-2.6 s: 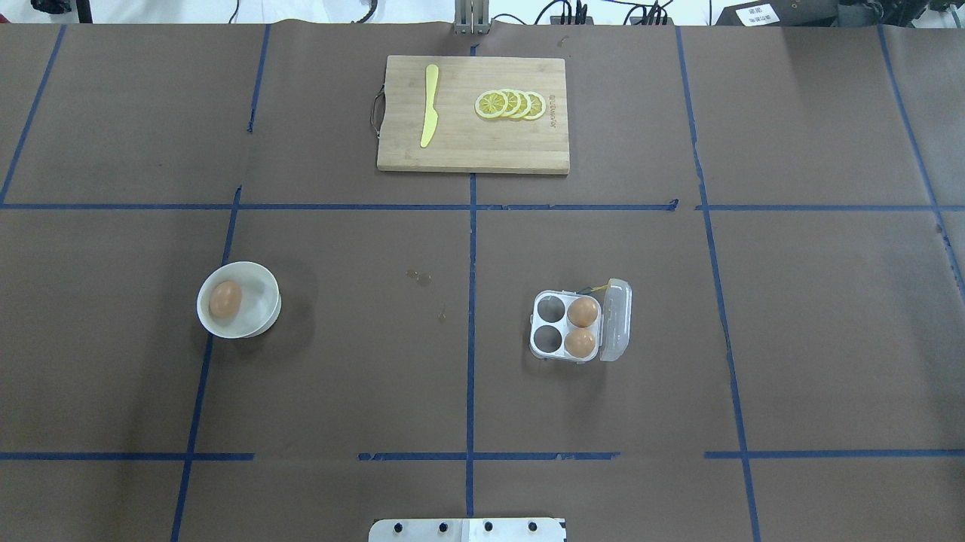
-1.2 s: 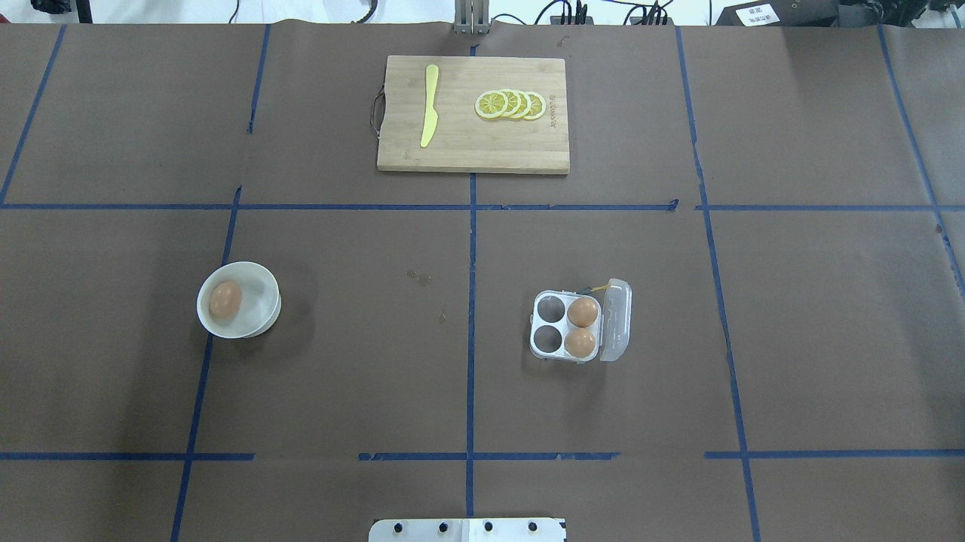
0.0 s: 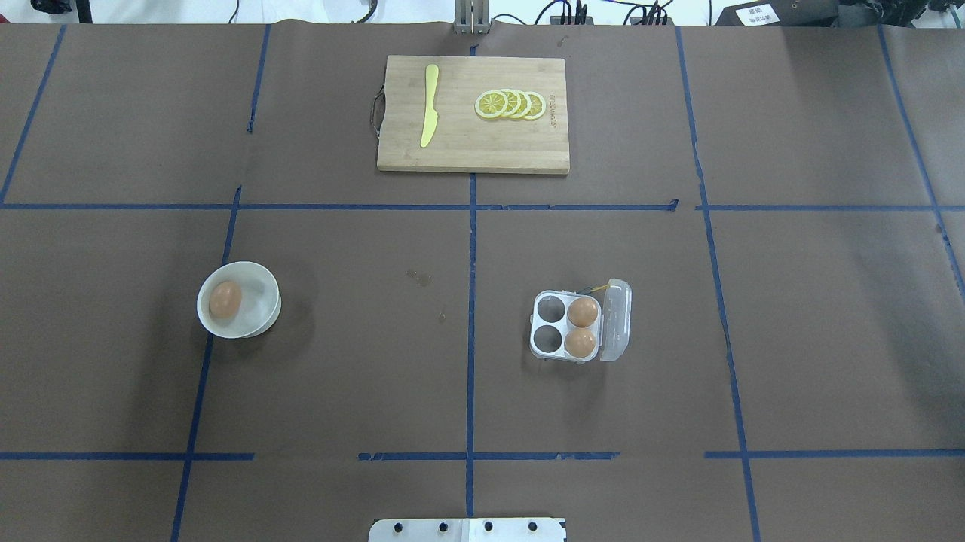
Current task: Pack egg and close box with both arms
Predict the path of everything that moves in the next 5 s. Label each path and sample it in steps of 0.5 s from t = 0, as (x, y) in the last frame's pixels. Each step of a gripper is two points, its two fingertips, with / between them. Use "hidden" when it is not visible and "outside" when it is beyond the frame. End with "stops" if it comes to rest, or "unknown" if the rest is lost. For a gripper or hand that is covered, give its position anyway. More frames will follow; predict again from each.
robot's left gripper: outside (11, 161)/(51, 187) (115, 214)/(161, 225) (165, 255)/(204, 256) (204, 268)/(243, 270) (213, 282)/(252, 285) (218, 295)/(257, 299) (216, 297)/(254, 301) (216, 298)/(251, 301) stops

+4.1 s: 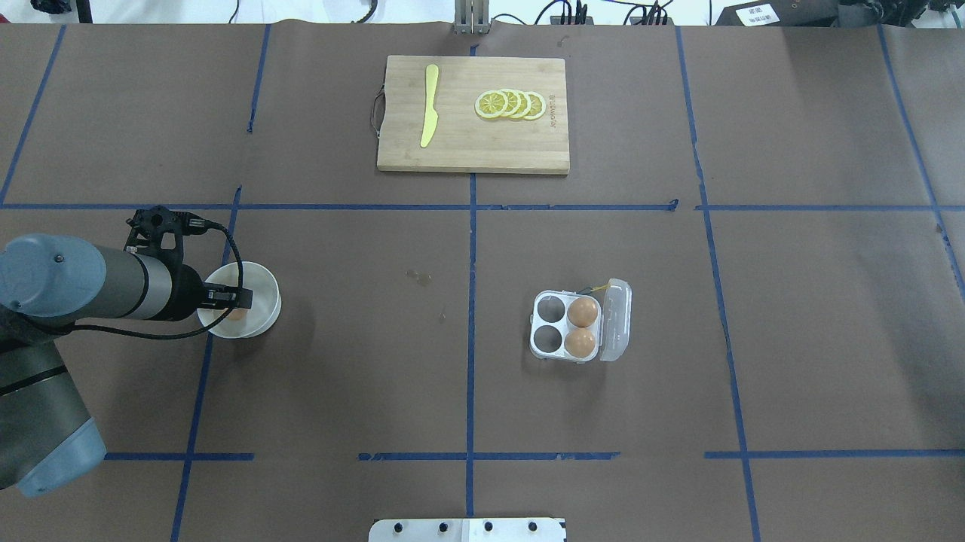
brown egg: (235, 303) (234, 300) (232, 297) (232, 295) (232, 294) (236, 289) (260, 268) (325, 234) (407, 234) (462, 256) (503, 279)
robot's left gripper: (215, 298)/(250, 301) (216, 299)/(250, 302) (216, 292)/(245, 294) (215, 289)/(244, 292) (218, 287)/(245, 289) (221, 280)/(248, 283) (238, 266)/(265, 269) (310, 222)/(336, 226) (401, 220)/(426, 228) (465, 266)/(488, 282) (512, 293)/(533, 314)

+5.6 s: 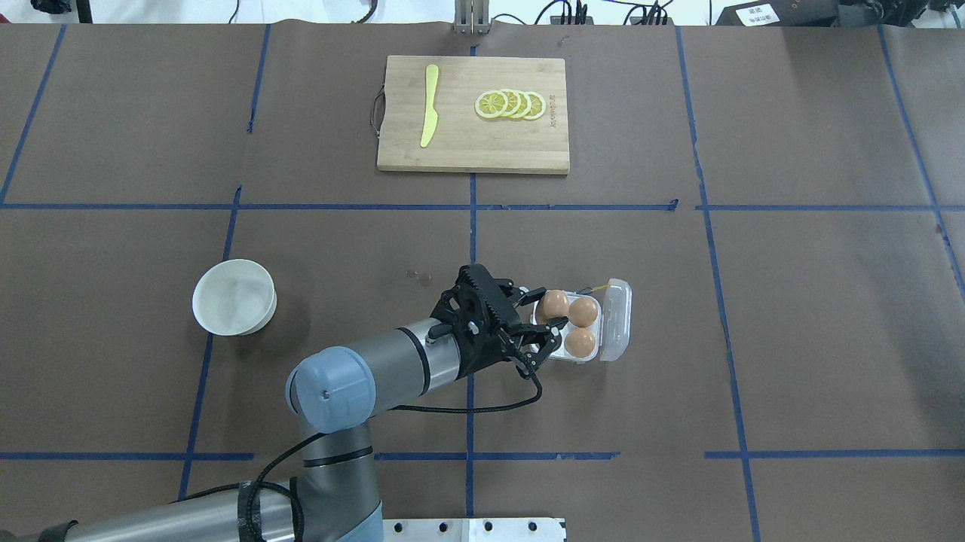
brown egg: (552, 307) (552, 315) (552, 323) (553, 329) (549, 337) stops
robot's left gripper: (545, 295)/(564, 321) (543, 303)/(560, 329) (547, 312)/(564, 338) (549, 315)/(567, 342) (541, 306)/(574, 357) (550, 306)/(586, 358) (498, 290)/(538, 338) (365, 202)/(412, 241) (202, 140)/(259, 167) (54, 155)/(118, 169) outside

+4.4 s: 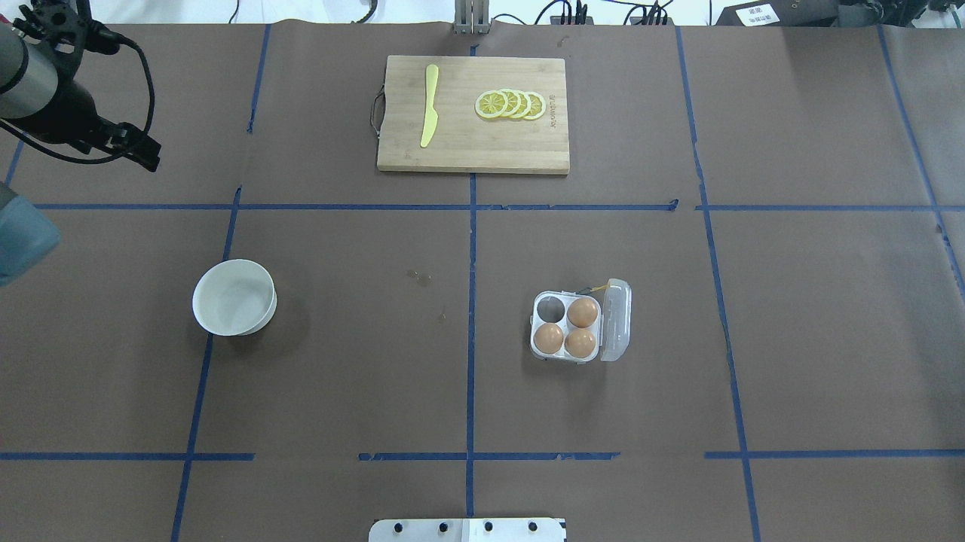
robot's left gripper: (92, 148)/(153, 166) outside outside outside outside outside outside outside outside outside outside
robot's right gripper: outside outside outside outside (957, 222)/outside (852, 269)/(911, 263) (719, 306)/(776, 305) (587, 317)/(645, 323) (558, 292)/(617, 303) (604, 273)/(667, 283) (730, 239)/(795, 237)

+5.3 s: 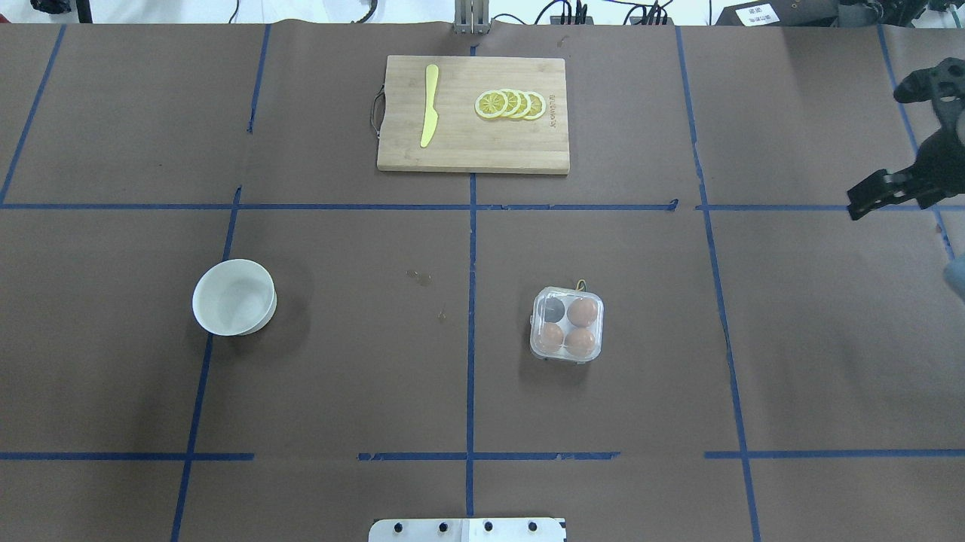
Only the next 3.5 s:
robot's right gripper: (853, 217)/(917, 206) outside outside stops

